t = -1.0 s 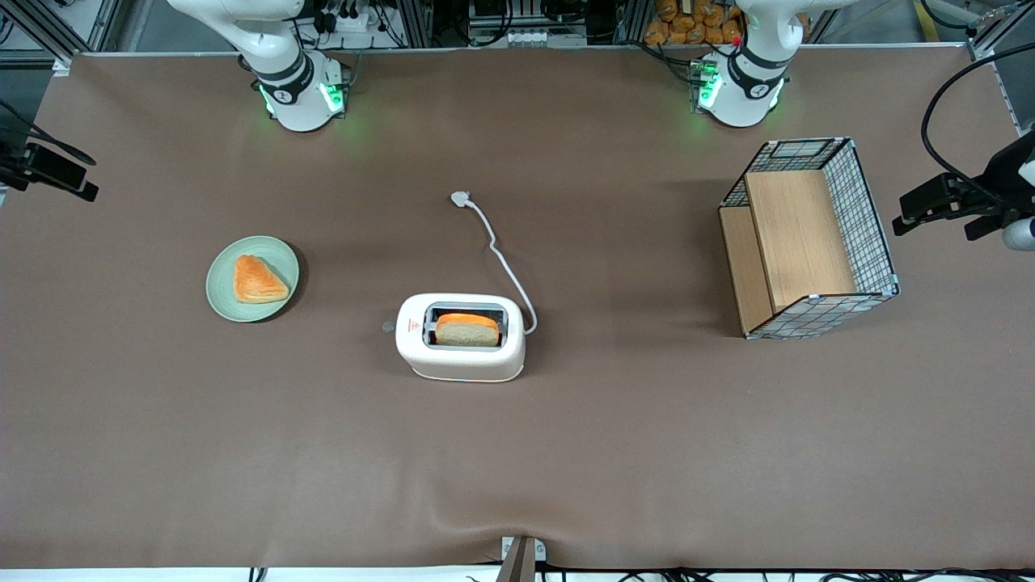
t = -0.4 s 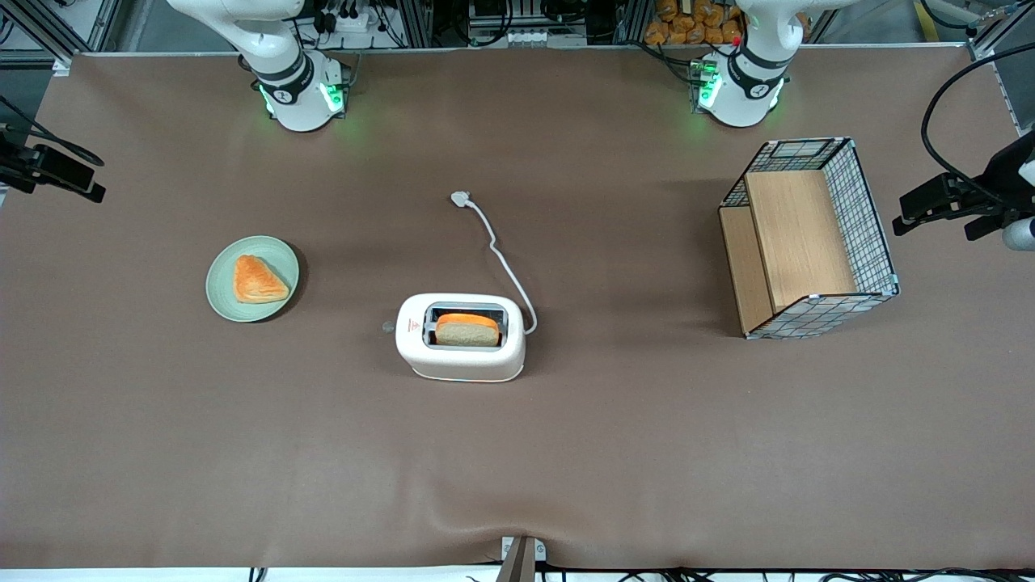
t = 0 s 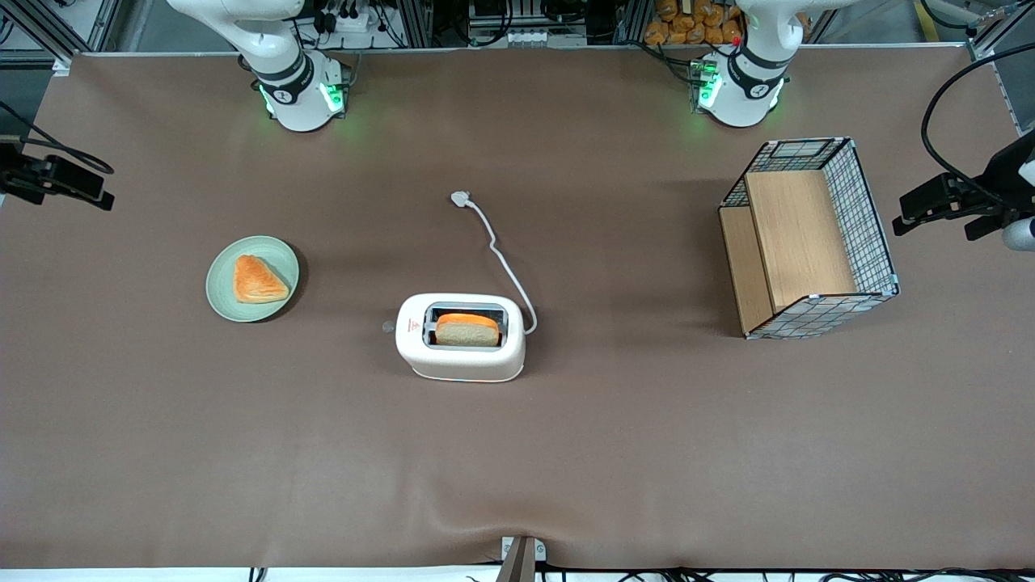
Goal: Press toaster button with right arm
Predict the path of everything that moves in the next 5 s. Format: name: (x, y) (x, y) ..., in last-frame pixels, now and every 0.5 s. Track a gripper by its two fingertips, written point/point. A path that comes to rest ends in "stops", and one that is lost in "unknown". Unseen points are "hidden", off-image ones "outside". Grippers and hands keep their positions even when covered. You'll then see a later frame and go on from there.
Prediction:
gripper: (48, 200)/(111, 205) (98, 227)/(157, 226) (214, 274)/(256, 270) (323, 299)/(334, 297) (349, 302)/(349, 302) (366, 304)/(367, 304) (380, 311)/(381, 311) (382, 325)/(383, 325) (385, 325)/(385, 325) stops

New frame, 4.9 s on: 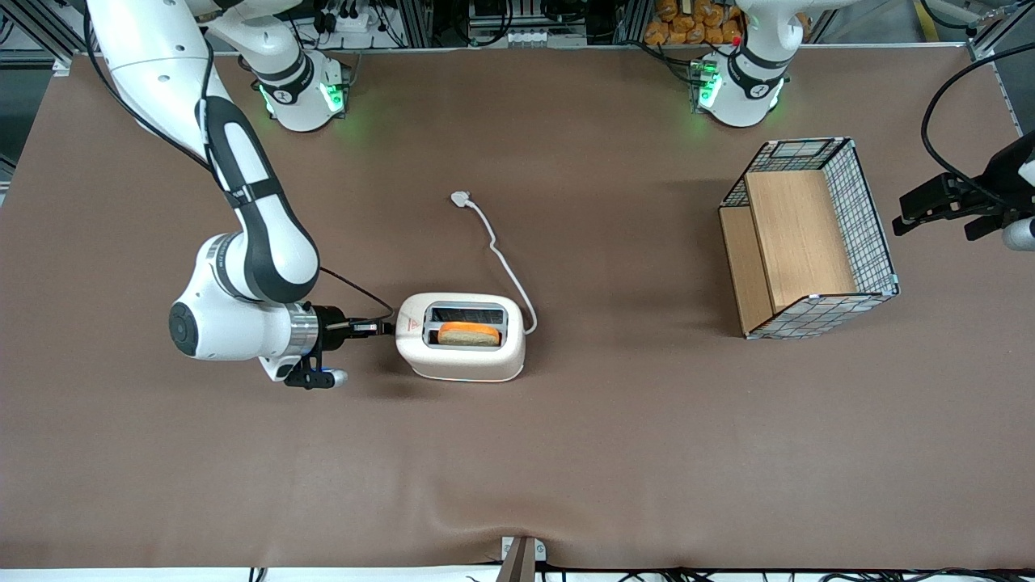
gripper: (389, 328)/(390, 328) (391, 330)/(392, 330) (392, 331)/(392, 331) (392, 331)/(392, 331) (381, 333)/(398, 332) (315, 334)/(348, 332) (247, 327)/(290, 320) (156, 305)/(207, 299) (76, 261)/(131, 257) (66, 225)/(124, 224) (60, 211)/(120, 212)

